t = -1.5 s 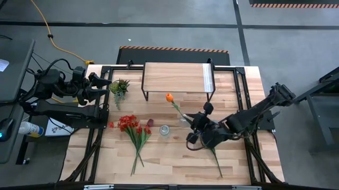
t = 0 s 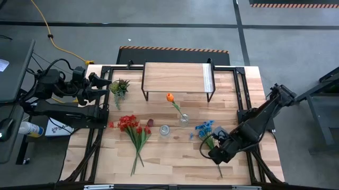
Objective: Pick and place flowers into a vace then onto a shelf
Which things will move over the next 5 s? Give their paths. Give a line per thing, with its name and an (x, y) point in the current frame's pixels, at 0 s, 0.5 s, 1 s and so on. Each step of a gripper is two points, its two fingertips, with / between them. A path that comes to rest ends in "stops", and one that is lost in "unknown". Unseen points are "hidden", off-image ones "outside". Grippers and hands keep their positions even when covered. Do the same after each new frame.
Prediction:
robot's right gripper: (216, 153)/(222, 148) (214, 156)/(220, 151) (210, 150)/(216, 146) (208, 149)/(215, 144) (209, 151)/(215, 147) (209, 154)/(215, 150) (208, 155)/(214, 151) (209, 155)/(214, 151) (211, 153)/(216, 149) (209, 148)/(214, 145) (212, 147)/(212, 147)

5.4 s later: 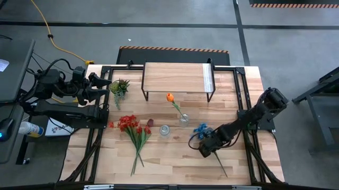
blue flower bunch: (207, 139) (213, 127) (215, 111) (226, 84) (229, 88) (234, 106) (252, 129) (246, 145) (229, 121) (224, 105) (226, 96)
robot's right gripper: (211, 149)/(212, 149) (217, 138)/(217, 138) (215, 125)/(215, 125) (217, 97)/(217, 97) (216, 99)/(216, 99) (216, 115)/(216, 115) (234, 142)/(234, 142) (228, 156)/(228, 156) (210, 129)/(210, 129) (208, 109)/(208, 109) (215, 98)/(215, 98)

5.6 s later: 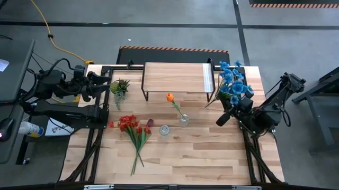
blue flower bunch: (229, 85) (228, 87) (227, 90) (229, 89) (227, 77) (226, 75) (220, 82) (214, 86) (209, 89) (204, 91) (200, 93)
robot's right gripper: (218, 94)/(218, 94) (218, 94)/(218, 94) (216, 95)/(216, 95) (214, 95)/(214, 95) (214, 85)/(214, 85) (214, 84)/(214, 84) (208, 90)/(208, 90) (202, 97)/(202, 96) (198, 99)/(198, 99) (196, 99)/(196, 99) (193, 102)/(193, 102)

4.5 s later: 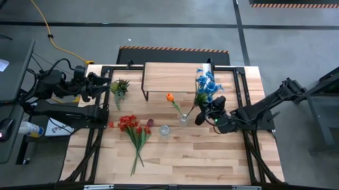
blue flower bunch: (204, 91) (200, 93) (196, 95) (192, 97) (190, 99) (188, 101) (186, 103) (184, 105) stops
robot's right gripper: (196, 99)/(196, 99) (193, 102)/(193, 102) (191, 102)/(191, 102) (187, 106)/(187, 106) (186, 108)/(186, 108) (185, 109)/(186, 108) (183, 112)/(186, 109) (180, 116)/(185, 110) (183, 116)/(189, 108) (190, 125)/(195, 117) (207, 131)/(210, 122)

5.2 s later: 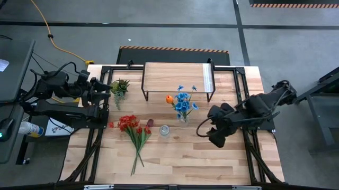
robot's left gripper: (113, 88)/(111, 96) (115, 105)/(115, 109) (114, 120)/(118, 124) (112, 132)/(118, 141) (120, 144)/(129, 151) (127, 152)/(138, 159) (131, 150)/(142, 158) (133, 149)/(143, 158) (136, 152)/(143, 159) (136, 153)/(142, 158) (137, 155)/(142, 160)
robot's right gripper: (207, 133)/(211, 124) (206, 128)/(208, 118) (206, 126)/(209, 115) (205, 125)/(208, 114) (205, 126)/(208, 113) (207, 128)/(209, 115) stops

